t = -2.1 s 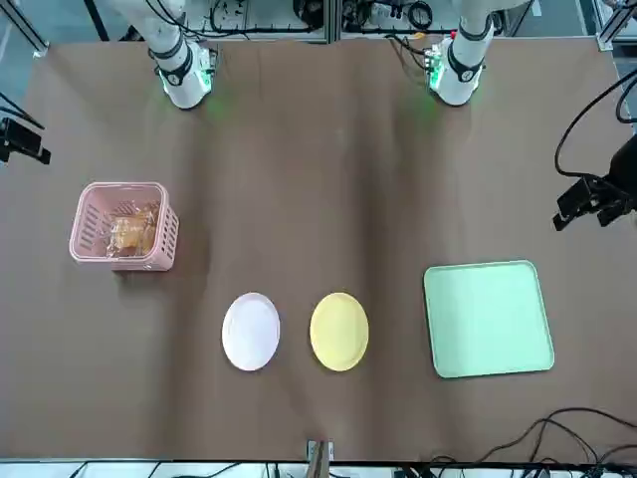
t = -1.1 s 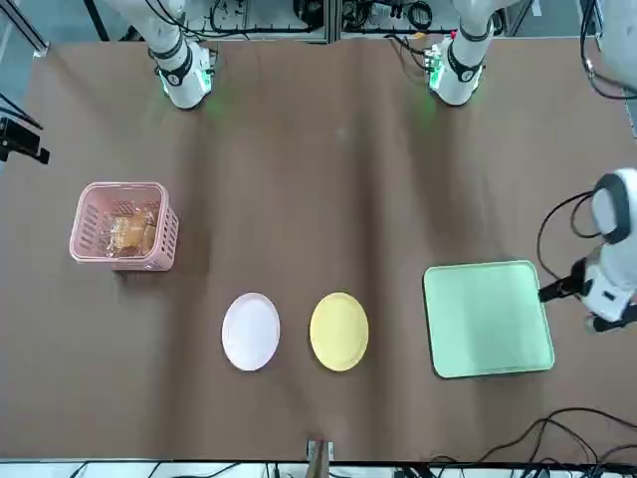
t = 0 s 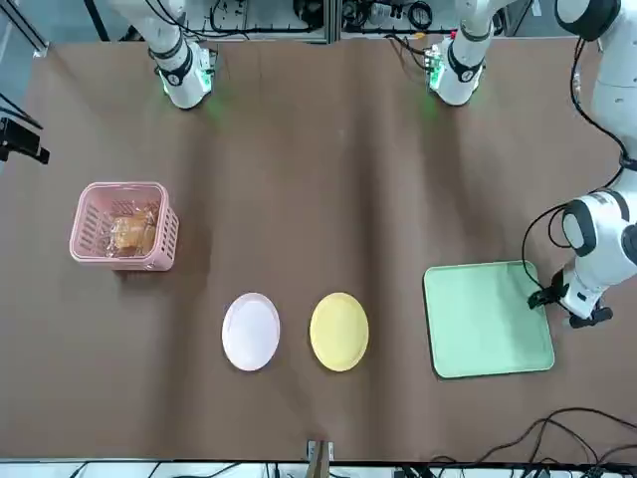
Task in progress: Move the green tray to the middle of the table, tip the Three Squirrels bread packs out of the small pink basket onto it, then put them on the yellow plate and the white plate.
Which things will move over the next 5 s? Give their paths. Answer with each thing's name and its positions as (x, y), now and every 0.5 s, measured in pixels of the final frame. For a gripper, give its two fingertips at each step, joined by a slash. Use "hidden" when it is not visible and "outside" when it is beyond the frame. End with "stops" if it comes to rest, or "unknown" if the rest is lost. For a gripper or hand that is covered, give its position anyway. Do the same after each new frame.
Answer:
green tray: (489, 319) (489, 320) (477, 300) (457, 265) (437, 234) (409, 223) (358, 219) (317, 213) (306, 215) stops
left gripper: (49, 153)/(46, 163) (49, 153)/(46, 163) (49, 153)/(46, 163) (49, 153)/(46, 163) (49, 154)/(46, 164) (54, 156)/(51, 166) (65, 162)/(62, 172) (102, 186)/(102, 196) (142, 194)/(142, 206) (167, 196)/(161, 207) (174, 203)/(164, 211)
right gripper: (530, 299)/(532, 308) (536, 299)/(538, 306) (526, 279)/(528, 285) (505, 244)/(507, 250) (484, 216)/(486, 222) (458, 213)/(460, 219) (406, 205)/(408, 211) (362, 197)/(364, 203) (352, 201)/(355, 209) (399, 236)/(403, 248) (451, 243)/(455, 257)

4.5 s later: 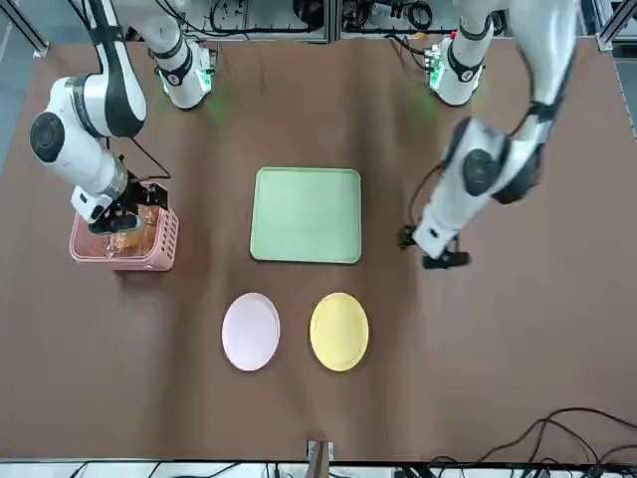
small pink basket: (124, 226) (124, 226) (124, 226) (124, 226) (124, 226) (124, 226) (124, 226) (123, 226) (126, 225) (131, 224) (186, 203)
wrapped bread pack: (127, 232) (127, 232) (127, 232) (127, 232) (127, 232) (127, 232) (127, 232) (126, 233) (127, 235) (129, 237) (177, 215)
left gripper: (167, 196)/(161, 207) (174, 203)/(164, 211) (178, 209)/(164, 215) (180, 211)/(165, 215) (181, 210)/(166, 213) (183, 214)/(167, 216) (180, 216)/(169, 217) (174, 214)/(168, 215) (172, 207)/(167, 209) (170, 198)/(165, 201) (207, 177)/(202, 181)
right gripper: (399, 236)/(403, 248) (451, 243)/(455, 257) (506, 242)/(510, 255) (529, 241)/(532, 254) (529, 240)/(532, 252) (530, 247)/(533, 259) (532, 248)/(535, 260) (531, 248)/(534, 259) stops

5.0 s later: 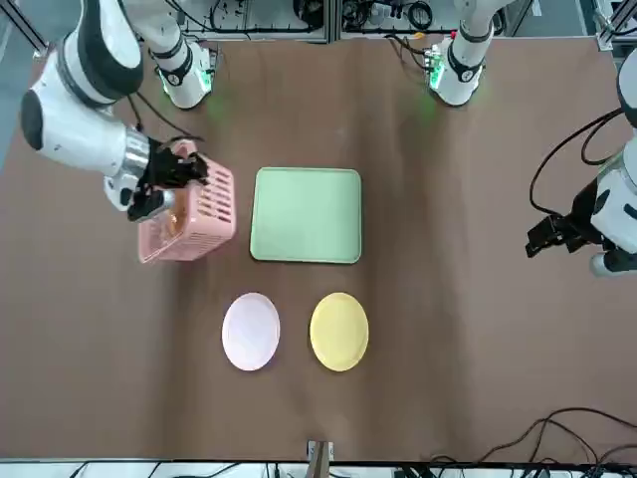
small pink basket: (186, 203) (251, 198) (286, 197) (311, 198) (330, 196) (346, 193) (358, 184) (360, 188) (363, 187) (362, 188) (356, 185)
wrapped bread pack: (177, 215) (238, 207) (270, 206) (294, 207) hidden hidden hidden hidden hidden hidden hidden
wrapped bread pack: hidden hidden hidden hidden hidden hidden hidden hidden (337, 207) (320, 203) (320, 202)
left gripper: (207, 177)/(202, 181) (267, 166)/(262, 170) (297, 168)/(292, 172) (319, 172)/(314, 175) (335, 167)/(330, 170) (349, 159)/(344, 162) (358, 148)/(353, 151) (358, 153)/(354, 156) (360, 152)/(355, 155) (356, 154)/(351, 157) (349, 151)/(345, 155)
right gripper: (527, 246)/(530, 257) (527, 244)/(530, 255) (532, 245)/(535, 256) (537, 246)/(540, 257) (552, 247)/(556, 258) (560, 243)/(564, 254) stops

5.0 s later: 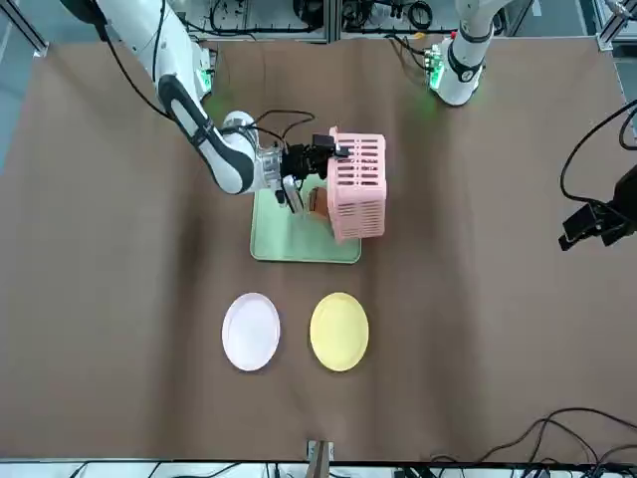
small pink basket: (356, 185) (346, 187) (336, 189) (330, 189) (324, 188) (324, 189) (324, 189) (329, 186) (336, 181) (343, 175) (347, 175)
left gripper: (349, 151)/(345, 155) (332, 156)/(329, 160) (317, 161)/(314, 165) (308, 163)/(305, 167) (301, 161)/(298, 165) (302, 159)/(299, 163) (304, 158)/(301, 162) (308, 155)/(305, 159) (314, 150)/(311, 155) (319, 146)/(316, 151) (323, 146)/(320, 151)
right gripper: (559, 239)/(563, 250) (557, 231)/(561, 242) (555, 222)/(558, 233) (555, 216)/(558, 226) (554, 213)/(557, 224) (553, 210)/(556, 222) (553, 208)/(556, 220) (552, 207)/(555, 219) (551, 208)/(554, 220) stops

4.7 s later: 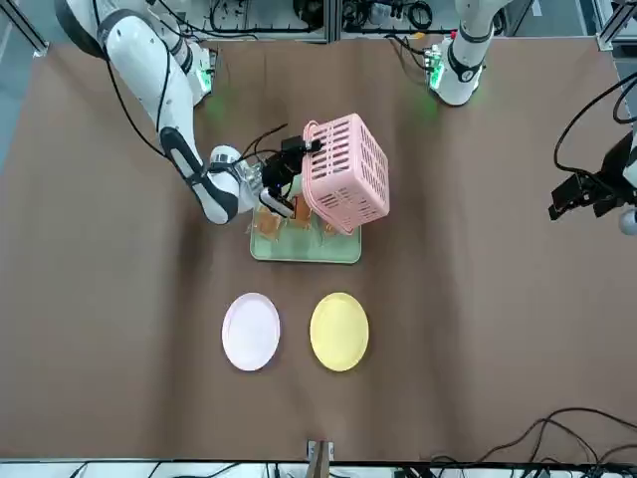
small pink basket: (345, 173) (348, 176) (351, 179) (340, 186) (308, 200) (276, 213) (220, 220) (166, 223) (143, 219) stops
left gripper: (321, 144)/(318, 149) (323, 148)/(320, 153) (325, 151)/(322, 156) (317, 158)/(314, 163) (293, 170)/(289, 174) (269, 182)/(265, 185) (223, 191)/(218, 194) (180, 198)/(175, 201) (172, 204)/(167, 206) (183, 202)/(178, 204) (190, 201)/(185, 203)
right gripper: (549, 208)/(552, 220) (546, 210)/(549, 222) (542, 213)/(545, 225) (524, 215)/(527, 227) (485, 217)/(489, 230) (447, 219)/(451, 233) (393, 199)/(398, 213) (346, 182)/(352, 196) (341, 199)/(348, 212) (332, 211)/(343, 223) (327, 218)/(342, 226)

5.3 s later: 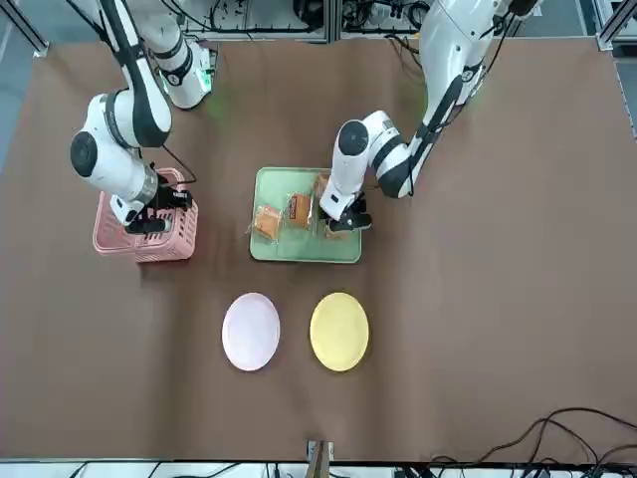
wrapped bread pack: (335, 223) (335, 223) (335, 223) hidden hidden hidden (344, 239) stops
left gripper: (191, 204)/(186, 206) (193, 207)/(182, 209) (177, 204)/(163, 206) (134, 189)/(124, 194) (91, 174)/(84, 182) (64, 166)/(60, 176) stops
right gripper: (324, 220)/(342, 224) (324, 223)/(342, 226) (324, 227)/(342, 229) (328, 233)/(345, 234) (331, 240)/(348, 239) (333, 242)/(351, 240) (325, 228)/(345, 225) (315, 201)/(336, 196) (315, 189)/(336, 182) (320, 197)/(340, 190) (324, 202)/(343, 195)

